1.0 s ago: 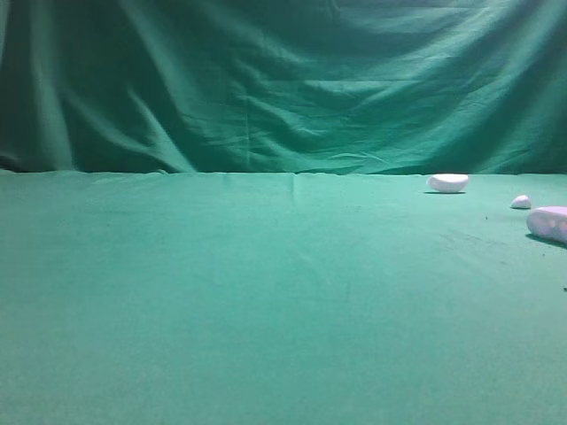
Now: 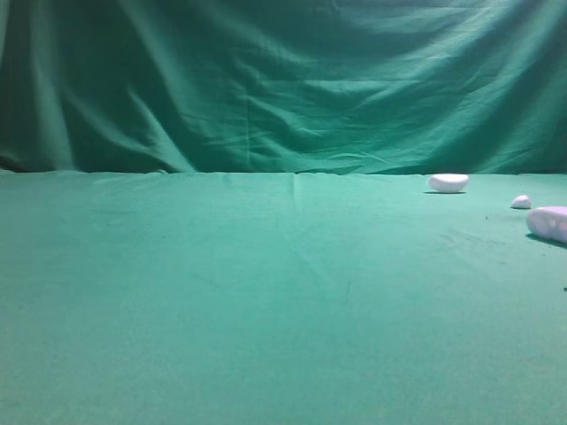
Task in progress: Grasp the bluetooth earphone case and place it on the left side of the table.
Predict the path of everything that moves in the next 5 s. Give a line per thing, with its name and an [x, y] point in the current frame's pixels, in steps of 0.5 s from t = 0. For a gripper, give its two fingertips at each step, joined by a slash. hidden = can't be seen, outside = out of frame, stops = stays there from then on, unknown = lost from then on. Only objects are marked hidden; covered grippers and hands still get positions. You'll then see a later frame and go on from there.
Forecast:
white earphone case: [555, 225] [555, 225] [555, 225] [555, 225] [555, 225] [555, 225] [555, 225] [293, 154] [125, 174] [88, 211] [84, 214]
black robot gripper: outside outside outside outside outside [538, 234]/[565, 228] [540, 238]/[565, 231] [268, 162]/[315, 164] [93, 184]/[153, 183] [60, 160]/[134, 164] outside

